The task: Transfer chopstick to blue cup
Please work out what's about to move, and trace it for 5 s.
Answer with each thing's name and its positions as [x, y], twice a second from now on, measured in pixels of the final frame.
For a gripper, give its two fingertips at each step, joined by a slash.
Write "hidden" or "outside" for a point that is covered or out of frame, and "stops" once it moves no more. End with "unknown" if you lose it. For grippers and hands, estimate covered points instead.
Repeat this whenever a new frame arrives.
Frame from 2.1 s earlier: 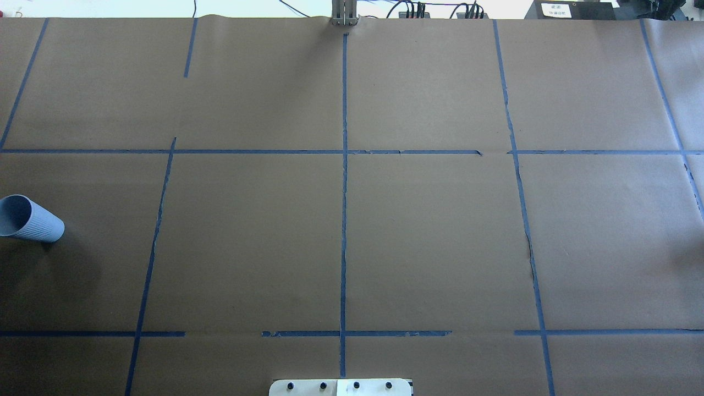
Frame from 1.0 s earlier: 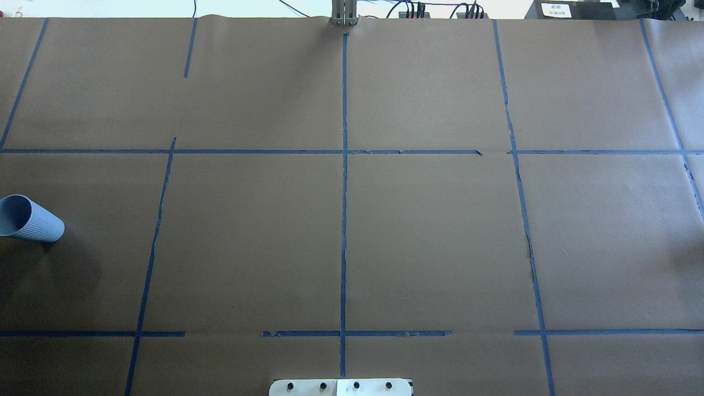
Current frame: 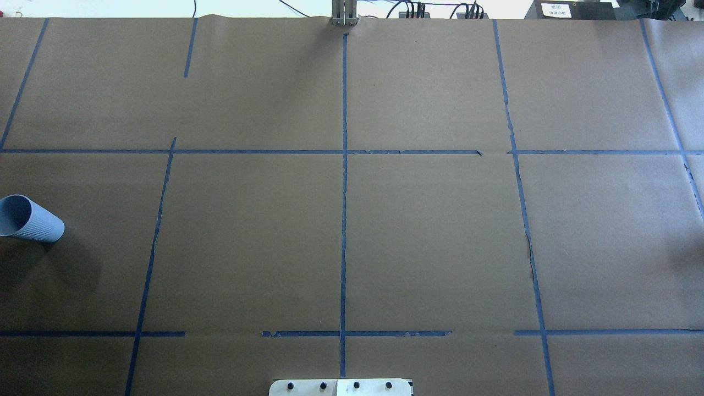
blue ribbed cup: [32, 220] [32, 220] [32, 220] [32, 220] [32, 220] [32, 220] [32, 220] [32, 220] [32, 216] [59, 210] [223, 191]
robot's left gripper: outside outside outside outside/[4, 216] outside/[12, 221] outside/[14, 222] outside/[17, 220] outside/[12, 220] [1, 218]/[3, 218] [23, 195]/[25, 194] [198, 189]/[200, 189]

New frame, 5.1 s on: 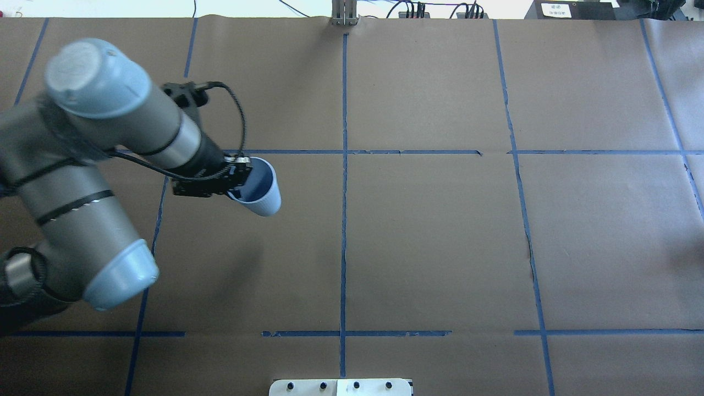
blue ribbed cup: [256, 187] [321, 196] [345, 202] [345, 206] stops
robot's left gripper: [231, 194]/[233, 193] [314, 205]/[316, 204] [326, 209]/[328, 208] [327, 213]/[330, 212] [309, 217]/[339, 207] [285, 198]/[330, 180] [223, 187]/[275, 170] [186, 165]/[239, 147] stops

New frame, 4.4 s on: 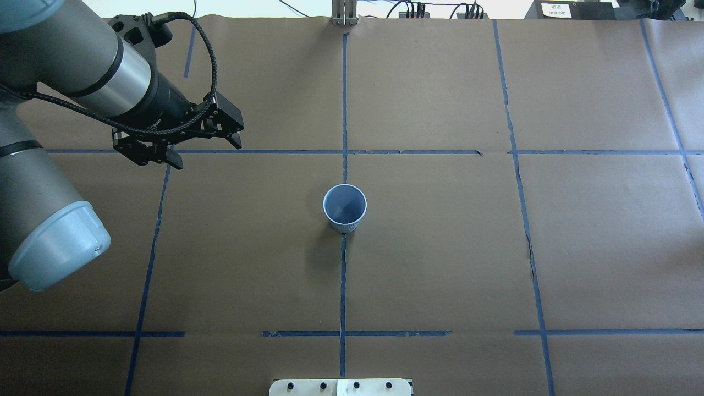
pink chopstick: hidden hidden hidden hidden hidden hidden hidden hidden hidden [618, 27] [490, 51]
robot's left gripper: [183, 163]/[237, 145] [183, 163]/[237, 145] [183, 163]/[236, 145] [182, 165]/[235, 146] [183, 168]/[236, 148] [183, 169]/[236, 149] [183, 169]/[236, 149] [183, 169]/[236, 149] [177, 170]/[229, 150] [140, 158]/[193, 145] [63, 143]/[118, 142]
robot's right gripper: outside outside outside outside outside outside outside outside outside outside [476, 25]/[481, 25]

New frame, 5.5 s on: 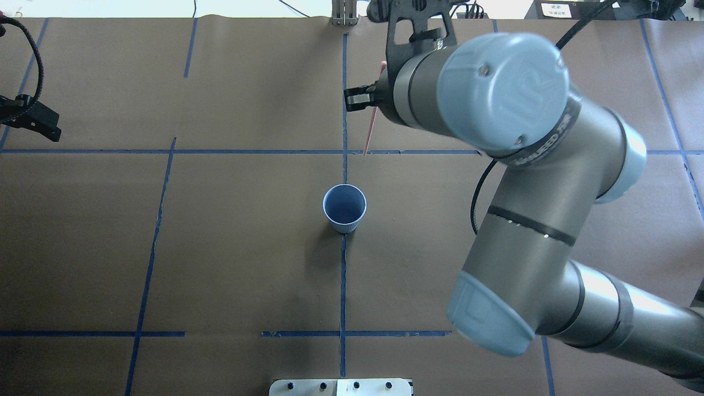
pink chopstick: [374, 108] [348, 145] [345, 175] [348, 180] stops
robot's left gripper: outside/[55, 136] outside/[46, 137] outside/[45, 137] outside/[44, 137] outside/[33, 131] outside outside outside outside stops
robot's right gripper: [369, 95]/[374, 94] [337, 140]/[342, 139] [330, 162]/[344, 158] [312, 165]/[365, 153] [360, 127]/[412, 118] [478, 92]/[524, 79] [638, 100]/[676, 85] outside outside outside outside

